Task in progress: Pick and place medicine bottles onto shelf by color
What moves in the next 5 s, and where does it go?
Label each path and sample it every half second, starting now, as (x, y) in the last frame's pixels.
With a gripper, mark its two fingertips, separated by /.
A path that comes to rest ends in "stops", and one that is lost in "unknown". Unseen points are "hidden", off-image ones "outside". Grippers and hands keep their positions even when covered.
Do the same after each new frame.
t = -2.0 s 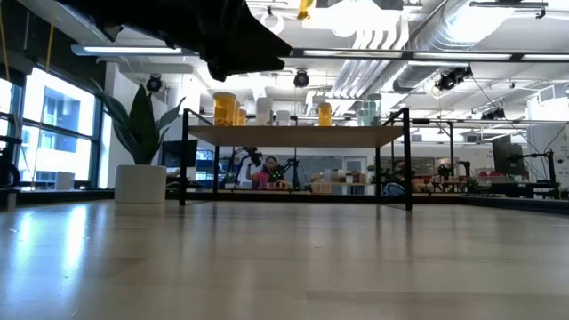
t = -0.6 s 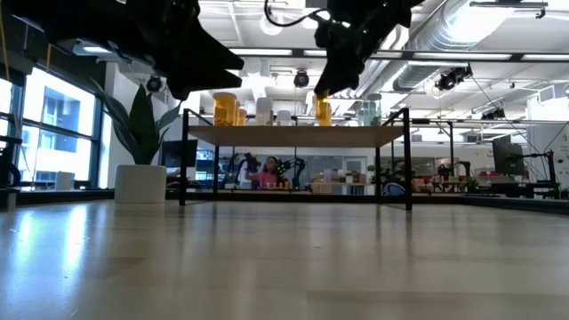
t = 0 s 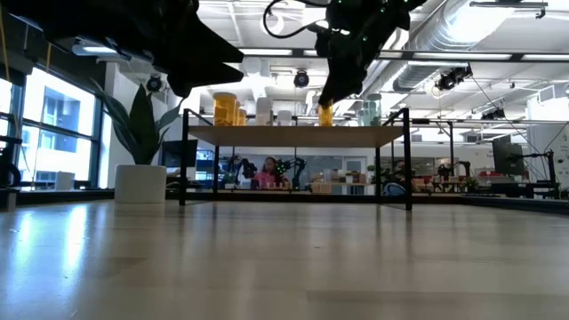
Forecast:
robot's left gripper: (243, 77)/(243, 61) (243, 77)/(243, 60) (243, 77)/(243, 60) (234, 89)/(238, 80) (214, 89)/(215, 84) (196, 78)/(198, 70) (179, 91)/(180, 85) stops
robot's right gripper: (321, 105)/(323, 109) (322, 107)/(325, 111) (323, 92)/(326, 98) (303, 55)/(307, 62) (291, 24)/(296, 32) (289, 29)/(294, 36) (265, 62)/(270, 67) (248, 82)/(253, 86) (250, 60)/(255, 65) (250, 90)/(255, 93) (251, 99)/(256, 103)

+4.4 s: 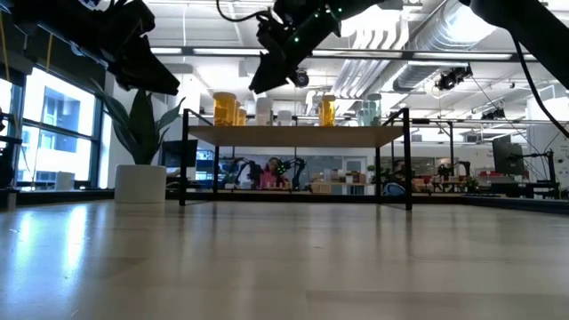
white medicine bottle: hidden hidden hidden (268, 116) (275, 116) (279, 116) stops
robot's right gripper: (250, 85)/(255, 89) (250, 99)/(255, 102) (254, 102)/(259, 105) (257, 103)/(263, 105) (268, 103)/(274, 105) (263, 88)/(269, 91) (251, 83)/(256, 86) (249, 93)/(255, 96) (254, 97)/(260, 100) (259, 101)/(264, 104) (266, 100)/(272, 102)

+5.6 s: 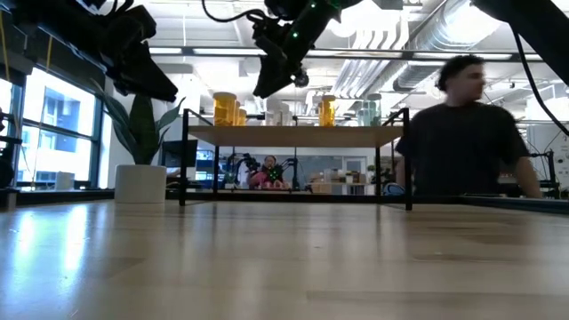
robot's left gripper: (175, 100)/(177, 94) (175, 101)/(177, 95) (175, 101)/(177, 95) (175, 99)/(176, 92) (159, 118)/(159, 110) (151, 105)/(145, 93) (149, 96)/(141, 83) stops
robot's right gripper: (255, 92)/(261, 95) (261, 102)/(267, 103) (265, 104)/(271, 105) (270, 67)/(275, 70) (293, 68)/(297, 73) (337, 42)/(340, 51) (399, 55)/(400, 65) (421, 72)/(420, 83) (426, 109)/(424, 118) (424, 123)/(426, 130) (425, 126)/(427, 133)

